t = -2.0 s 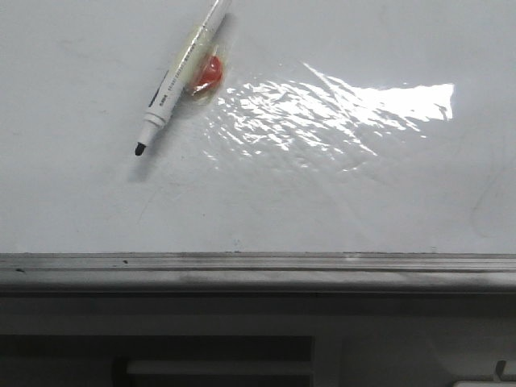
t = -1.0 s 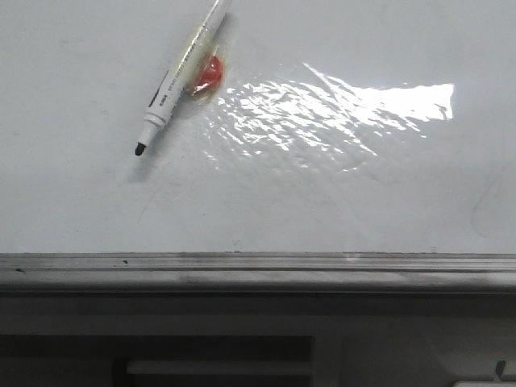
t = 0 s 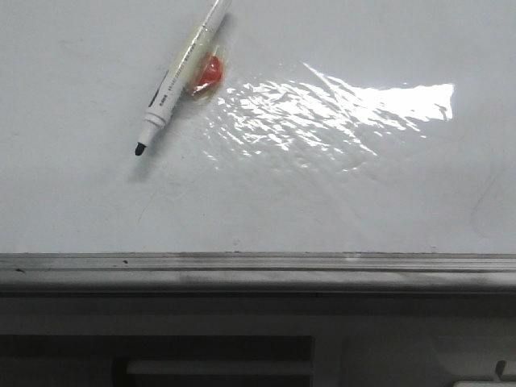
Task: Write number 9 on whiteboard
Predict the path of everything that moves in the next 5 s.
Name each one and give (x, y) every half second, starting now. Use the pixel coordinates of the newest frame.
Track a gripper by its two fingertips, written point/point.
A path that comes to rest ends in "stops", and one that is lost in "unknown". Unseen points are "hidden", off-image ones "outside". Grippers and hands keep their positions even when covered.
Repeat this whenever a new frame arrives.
white marker with taped red magnet: (187, 73) (187, 73) (187, 73) (187, 73) (187, 73) (197, 75) (229, 79) (243, 80) (238, 109) (241, 106) (244, 94)
left gripper: outside outside outside outside (156, 68)/(104, 83) (189, 124)/(151, 124) (187, 163)/(170, 137) (164, 193)/(152, 126) (148, 224)/(140, 152) (154, 213)/(145, 144) (159, 200)/(148, 133)
right gripper: outside outside outside outside outside outside outside outside (156, 44)/(198, 36) (159, 53)/(198, 45) (172, 85)/(207, 65)

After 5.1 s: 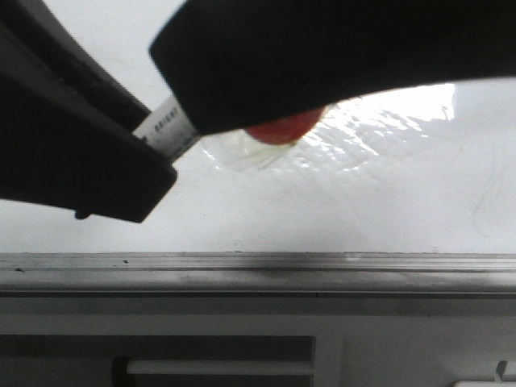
white marker with taped red magnet: (244, 93) (246, 95) (293, 36) hidden hidden (423, 2) (416, 1) (409, 0) (424, 7) (445, 16) (331, 101)
left gripper: (160, 198)/(148, 131) (157, 196)/(148, 129) (33, 70)/(57, 40) outside outside outside outside outside outside outside (169, 220)/(164, 153)
right gripper: (175, 93)/(210, 69) (206, 101)/(226, 73) (291, 25)/(296, 12) outside outside (415, 6)/(419, 0) outside outside outside (431, 18)/(435, 4) (298, 119)/(290, 69)

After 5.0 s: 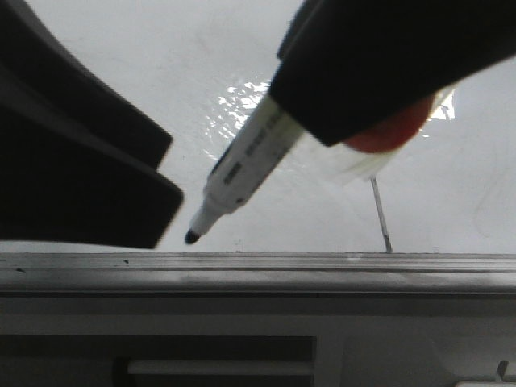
white marker with taped red magnet: (331, 101) (290, 81) (278, 69) (206, 97) (195, 81) (184, 65) (174, 54) (167, 60) stops
left gripper: (169, 220)/(164, 153) (283, 220)/(262, 163) (283, 211)/(272, 173) (218, 214)/(202, 187) (213, 172)/(190, 159) (209, 130)/(179, 131) (207, 85)/(158, 101) (212, 27)/(104, 61) outside outside outside
right gripper: (298, 119)/(290, 69) (256, 98)/(262, 56) (255, 95)/(254, 48) outside outside outside outside outside outside outside outside

